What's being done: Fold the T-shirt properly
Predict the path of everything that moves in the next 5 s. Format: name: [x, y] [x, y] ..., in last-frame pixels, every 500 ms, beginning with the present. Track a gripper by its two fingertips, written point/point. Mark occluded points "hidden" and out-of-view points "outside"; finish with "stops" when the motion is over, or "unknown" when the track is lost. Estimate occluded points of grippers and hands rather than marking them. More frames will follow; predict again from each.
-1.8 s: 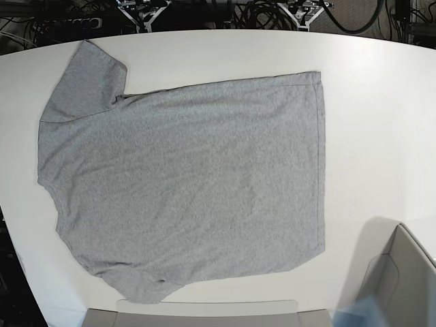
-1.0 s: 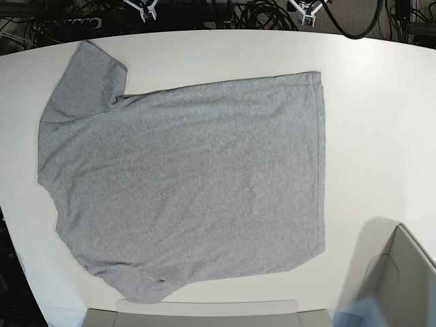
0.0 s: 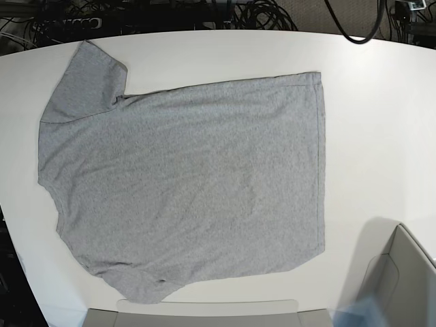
robot's left gripper: [408, 8]/[407, 8] outside [410, 148]/[410, 148] [301, 152]/[298, 151] [301, 130]/[294, 127] [300, 129]/[293, 127] [299, 122]/[292, 120] [336, 113]/[328, 114] [337, 85]/[331, 86] [325, 84]/[319, 85] [309, 80]/[306, 81]
robot's right gripper: outside [122, 39]/[121, 39] [116, 73]/[116, 73] [109, 127]/[101, 126] [61, 79]/[54, 74] [65, 66]/[61, 61] [92, 75]/[88, 71] [96, 74]/[91, 71] [96, 75]/[91, 72] [93, 76]/[88, 72] [92, 83]/[87, 80]

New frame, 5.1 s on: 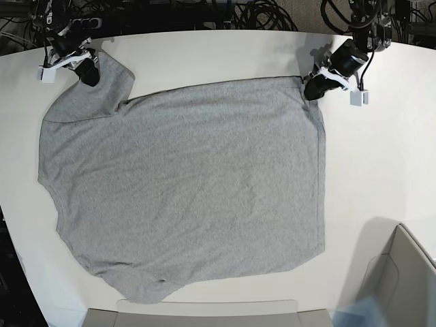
grey T-shirt: [184, 178] [186, 175] [189, 170] [192, 171] [196, 184] [197, 192] [197, 195] stops
robot's left gripper: [308, 81]/[308, 81] [326, 70]/[326, 70] [344, 80]/[343, 80] [342, 95]/[341, 95] [348, 137]/[347, 138] [346, 153]/[345, 154] [346, 170]/[345, 170] [348, 170]/[347, 170] [353, 171]/[348, 172] [348, 146]/[343, 147] [332, 144]/[328, 144]
robot's right gripper: [93, 81]/[91, 80] [74, 63]/[73, 63] [66, 78]/[66, 78] [61, 108]/[61, 108] [75, 138]/[74, 138] [76, 168]/[75, 168] [80, 183]/[80, 183] [92, 193]/[82, 193] [74, 188]/[59, 188] [68, 134]/[56, 131] [67, 149]/[56, 148]

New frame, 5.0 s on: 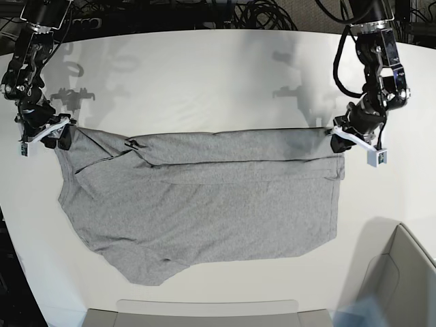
grey T-shirt: [198, 197] [198, 197] [196, 192] [204, 165] [202, 154] [200, 151] [206, 137] [210, 123] [210, 121] stops
robot's left gripper: [336, 144]/[331, 145] [304, 149]/[303, 149] [309, 129]/[308, 129] [326, 78]/[326, 78] [351, 69]/[350, 69] [312, 120]/[312, 120] [321, 81]/[320, 81] [328, 60]/[328, 60] [329, 113]/[329, 113] [328, 122]/[328, 122] [327, 125]/[327, 125]
robot's right gripper: [67, 148]/[54, 146] [82, 159]/[82, 159] [77, 145]/[77, 145] [85, 110]/[84, 110] [85, 90]/[85, 90] [84, 114]/[83, 114] [86, 107]/[86, 107] [87, 100]/[87, 100] [73, 180]/[73, 180] [99, 165]/[98, 165] [114, 137]/[112, 138]

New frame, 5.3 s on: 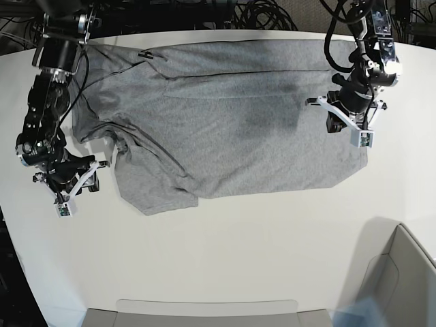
grey T-shirt: [211, 119] [211, 119] [213, 119] [215, 119] [215, 119] [215, 119] [220, 122] [222, 123] [218, 121] [216, 116] [215, 108]
robot's left gripper: [326, 122]/[325, 122] [323, 123]/[323, 123] [323, 126]/[323, 126] [371, 175]/[361, 178] [363, 169]/[353, 168] [354, 163]/[345, 161] [355, 172]/[354, 172] [359, 167]/[357, 167] [358, 167]/[357, 167] [358, 159]/[356, 158] [363, 146]/[361, 146]
robot's right gripper: [96, 187]/[81, 189] [120, 184]/[109, 181] [135, 195]/[124, 191] [141, 195]/[130, 192] [137, 194]/[126, 192] [137, 194]/[126, 192] [135, 202]/[134, 202] [135, 202]/[134, 202] [116, 210]/[115, 210] [110, 203]/[109, 203] [99, 181]/[98, 182]

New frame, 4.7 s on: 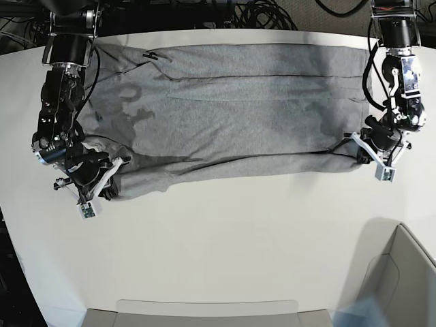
grey T-shirt: [215, 113] [214, 105] [214, 98] [214, 92] [214, 90] [213, 88] stops
robot's left gripper: [356, 156]/[354, 156] [361, 140]/[360, 140] [358, 118]/[357, 117] [368, 109]/[367, 108] [366, 90]/[364, 90] [364, 85]/[362, 85] [364, 74]/[363, 74] [366, 85]/[354, 81] [375, 86]/[361, 83] [364, 80]/[351, 79] [352, 75]/[350, 75]
robot's right gripper: [113, 194]/[112, 195] [101, 168]/[101, 168] [103, 149]/[102, 149] [90, 140]/[89, 140] [85, 115]/[84, 115] [94, 95]/[94, 95] [91, 83]/[90, 83] [95, 81]/[84, 85] [105, 78]/[94, 83] [104, 80]/[94, 85] [103, 83]/[93, 88]

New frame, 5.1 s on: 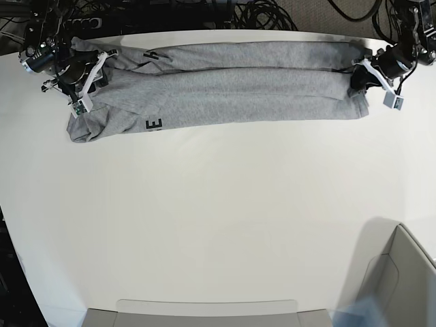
grey T-shirt: [213, 85] [240, 93] [237, 93] [217, 92] [210, 91] [208, 91] [208, 91] [208, 91] [208, 91] [213, 92] [221, 95]
robot's left gripper: [353, 79]/[350, 78] [390, 103]/[388, 102] [373, 106]/[370, 104] [318, 97]/[315, 95] [284, 95]/[281, 93] [270, 100]/[259, 94] [295, 106]/[294, 105] [297, 102]/[297, 102] stops
robot's right gripper: [104, 84]/[93, 88] [105, 86]/[94, 90] [109, 85]/[98, 89] [108, 85]/[98, 89] [108, 85]/[98, 89] [108, 85]/[98, 89] [110, 93]/[100, 97] [120, 86]/[108, 90] [117, 86]/[107, 87] [141, 88]/[131, 90] [147, 103]/[145, 103]

